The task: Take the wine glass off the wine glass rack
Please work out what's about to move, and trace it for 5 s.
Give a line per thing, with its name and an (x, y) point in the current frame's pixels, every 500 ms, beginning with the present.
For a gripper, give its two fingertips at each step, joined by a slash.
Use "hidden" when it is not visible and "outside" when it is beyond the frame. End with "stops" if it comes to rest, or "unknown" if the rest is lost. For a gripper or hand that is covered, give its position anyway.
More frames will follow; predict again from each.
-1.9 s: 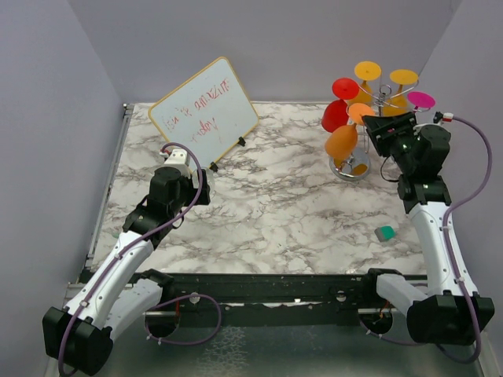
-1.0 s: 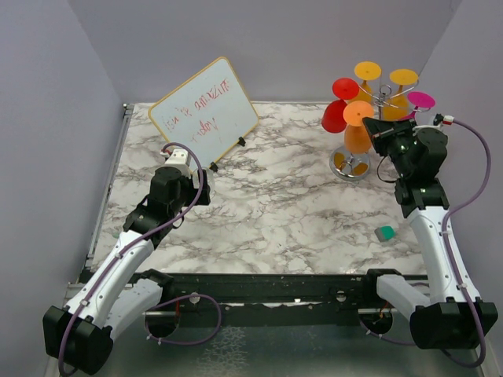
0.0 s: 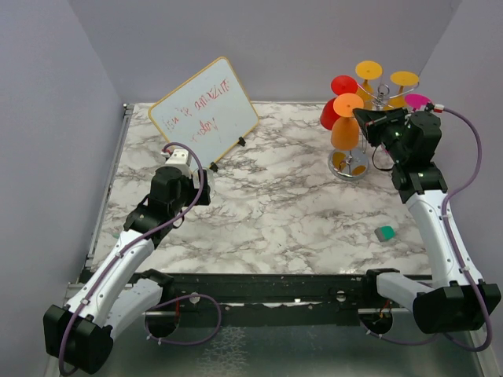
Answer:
orange wine glass: (347, 123) (349, 119) (357, 115) (362, 118) (356, 124) (332, 134) (307, 163) (286, 189) (277, 200) (273, 199) (271, 198)
robot's left gripper: (182, 186)/(208, 187) (182, 187)/(208, 188) (182, 187)/(208, 188) (182, 187)/(208, 188) (182, 186)/(208, 188) (181, 185)/(209, 186) (212, 181)/(234, 188) (256, 192)/(265, 202) (268, 196)/(271, 199) (274, 202)/(274, 202) (271, 202)/(271, 202)
robot's right gripper: (357, 110)/(357, 111) (353, 109)/(354, 109) (366, 103)/(366, 103) (373, 108)/(373, 108) (367, 116)/(367, 116) (340, 129)/(341, 129) (315, 164)/(315, 164) (294, 190)/(294, 190) (284, 196)/(284, 196) (283, 204)/(285, 202) (278, 222)/(279, 220)

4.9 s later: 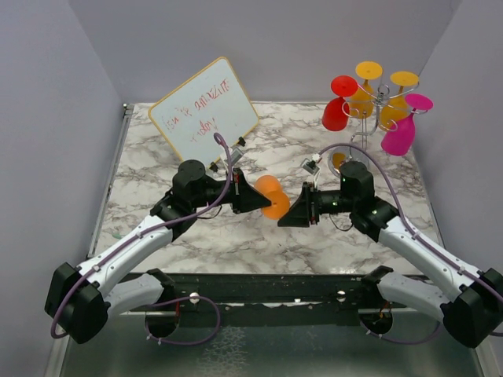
orange wine glass: (272, 197) (268, 203) (266, 203) (268, 200) (267, 195) (268, 202) (270, 215) (271, 219) (269, 223) stops
robot's left gripper: (271, 201)/(271, 201) (267, 209)/(267, 209) (264, 209)/(267, 212) (248, 200)/(262, 214) (238, 194)/(256, 209) (243, 177)/(262, 194) (258, 189)/(266, 212) (264, 201)/(264, 219) (262, 202)/(260, 216) (261, 209)/(260, 214) (261, 215)/(260, 217)
robot's right gripper: (278, 222)/(280, 220) (272, 220)/(272, 218) (270, 222)/(270, 221) (273, 227)/(273, 227) (281, 225)/(281, 225) (284, 240)/(284, 239) (286, 248)/(286, 248) (289, 252)/(289, 252) stops

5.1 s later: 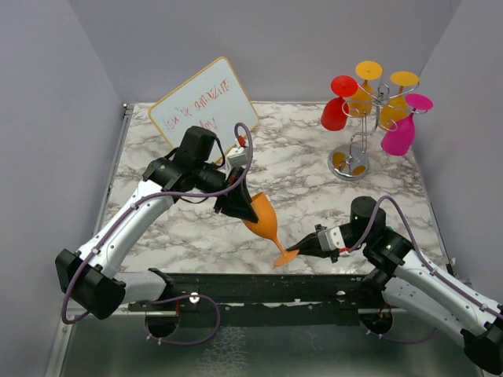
orange wine glass: (266, 225) (265, 225) (264, 221) (254, 205) (243, 189) (237, 180) (232, 173) (227, 169) (225, 166) stops
robot's left gripper: (260, 217)/(260, 218) (258, 221)/(258, 221) (259, 219)/(259, 219) (256, 207)/(256, 207) (245, 185)/(245, 185) (243, 180)/(243, 180) (242, 172)/(242, 172) (237, 169)/(237, 169) (237, 167)/(238, 167) (236, 165)/(237, 166) (231, 164)/(244, 170)
robot's right gripper: (287, 253)/(287, 253) (287, 253)/(286, 249) (287, 255)/(285, 245) (289, 255)/(285, 239) (288, 236)/(292, 208) (294, 199)/(310, 176) (290, 184)/(305, 173) (310, 179)/(326, 170) stops

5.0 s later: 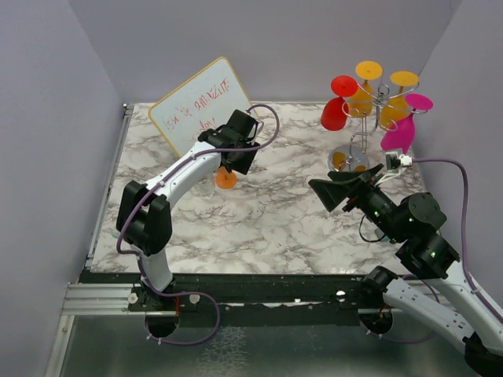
robot's left gripper: (231, 164)/(244, 170) (226, 148)/(249, 158) (202, 151)/(231, 159) (191, 169)/(221, 175) (188, 176)/(218, 182) (188, 176)/(218, 183) (189, 177)/(219, 183) stops
robot's right gripper: (311, 179)/(328, 171) (310, 177)/(333, 178) (298, 169)/(324, 166) (299, 119)/(331, 121) (334, 99)/(361, 109) (349, 99)/(374, 109) (370, 110)/(404, 120) (375, 112)/(408, 121) (368, 112)/(398, 122) (361, 117)/(389, 126) (353, 118)/(380, 125)

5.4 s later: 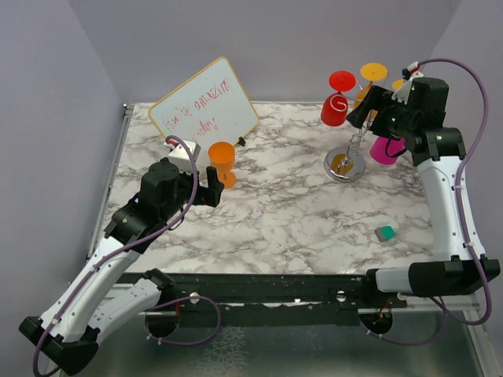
pink wine glass: (394, 137) (383, 142) (373, 147) (369, 150) stops
yellow wine glass: (368, 93) (373, 97) (376, 100) hidden hidden hidden hidden hidden (380, 106) stops
yellow wine glass: (397, 110) (397, 119) (395, 129) (394, 133) stops
robot's right gripper: (347, 117)/(372, 125) (331, 116)/(355, 124) (319, 116)/(343, 123) (315, 115)/(339, 123) (316, 117)/(340, 124) (320, 117)/(346, 122) (329, 117)/(355, 117) (378, 109)/(412, 121) (394, 112)/(422, 128) (391, 125)/(405, 141) (391, 123)/(399, 134)

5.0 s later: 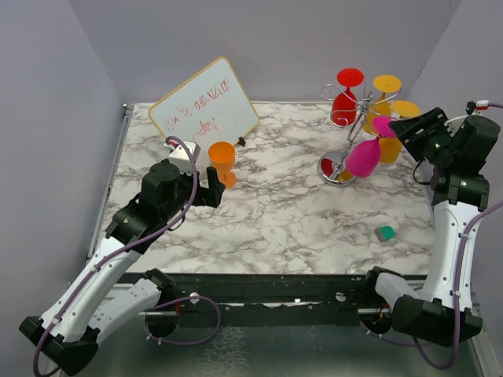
pink wine glass: (369, 149) (370, 148) (376, 146) (381, 141) (379, 142) (375, 143) (370, 146) (362, 151) (360, 146) (365, 140) (370, 140)
robot's right gripper: (391, 123)/(399, 134) (389, 128)/(395, 136) (392, 128)/(394, 132) (391, 126)/(392, 128) (388, 127)/(388, 128) (386, 129)/(386, 130) (383, 132)/(383, 133) (379, 137)/(379, 138) (377, 133)/(377, 133) (380, 129)/(379, 129) (391, 126)/(391, 127)

